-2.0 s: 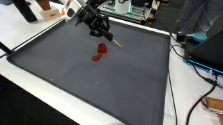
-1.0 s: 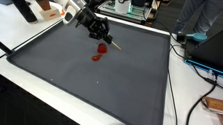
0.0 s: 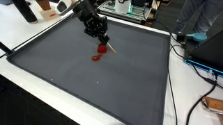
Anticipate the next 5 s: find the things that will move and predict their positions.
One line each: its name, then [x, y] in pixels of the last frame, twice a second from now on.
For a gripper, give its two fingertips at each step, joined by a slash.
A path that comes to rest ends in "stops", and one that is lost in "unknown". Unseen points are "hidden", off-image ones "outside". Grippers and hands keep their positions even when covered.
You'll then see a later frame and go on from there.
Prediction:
wooden stick: [111, 47] [107, 43] [101, 39] [94, 33] [89, 31] [85, 31] [84, 33] [84, 35] [85, 38] [86, 41] [85, 43]
gripper: [105, 42]/[107, 42] [102, 37]/[104, 37] [98, 33]/[100, 34] [93, 27]/[95, 29] [88, 24]/[90, 26] [86, 27]/[87, 29] [85, 29]/[86, 31] [85, 32]/[86, 34] [87, 35]/[88, 37] [87, 38]/[88, 40] [86, 39]/[88, 41]

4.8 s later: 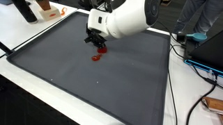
wooden stick: [85, 42] [86, 45] [90, 46] [95, 45] [98, 41] [99, 39] [100, 37] [100, 37] [98, 39] [98, 44] [97, 49]
gripper: [87, 39]/[88, 41] [87, 41]/[88, 43] [90, 42]/[92, 44] [93, 40]/[95, 41] [95, 35]/[98, 36] [97, 31]/[100, 32] [97, 30]/[99, 30] [97, 30]/[99, 30] [94, 32]/[97, 33] [91, 40]/[94, 41] [92, 45]/[94, 45]

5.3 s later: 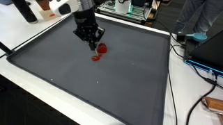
wooden stick: [97, 52] [95, 54] [95, 55] [94, 55] [94, 55] [94, 52] [93, 43] [95, 37] [95, 35] [94, 34] [99, 40]
gripper: [92, 47]/[95, 47] [92, 50]/[94, 50] [91, 51]/[93, 51] [91, 51]/[93, 51] [91, 51]/[93, 51] [89, 47]/[92, 47] [88, 37]/[91, 37] [90, 30]/[93, 31] [90, 27]/[93, 27] [90, 26]/[93, 27] [92, 33]/[95, 33]

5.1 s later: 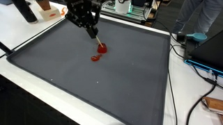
wooden stick: [99, 41] [106, 48] [110, 52] [110, 55] [108, 55] [103, 55] [102, 55] [100, 54] [97, 53] [92, 51] [88, 48]
gripper: [93, 35]/[95, 34] [100, 44]/[102, 43] [103, 49]/[105, 48] [103, 52]/[105, 51] [101, 52]/[102, 51] [96, 51]/[97, 50] [94, 51]/[95, 50] [94, 51]/[95, 51] [90, 50]/[92, 49] [84, 45]/[86, 45] [79, 42]/[81, 42]

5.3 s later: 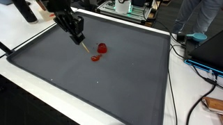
wooden stick: [85, 47] [88, 44] [91, 42] [92, 40] [92, 40] [90, 40] [87, 40] [86, 38] hidden hidden hidden
gripper: [79, 41]/[81, 41] [81, 39]/[84, 40] [85, 36]/[87, 36] [86, 34]/[88, 35] [86, 34]/[88, 35] [86, 35]/[88, 36] [84, 35]/[86, 37] [85, 32]/[86, 34] [87, 36]/[89, 38] [88, 40]/[89, 42] [87, 41]/[88, 43]

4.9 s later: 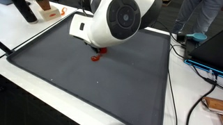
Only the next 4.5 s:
wooden stick: hidden hidden hidden hidden [79, 47] [81, 45] [84, 40] [87, 37] stops
gripper: [87, 41]/[88, 43] [86, 42]/[87, 44] [84, 42]/[86, 44] [81, 42]/[83, 44] [78, 42]/[80, 44] [75, 40]/[78, 41] [79, 34]/[81, 35] [82, 31]/[84, 32] stops

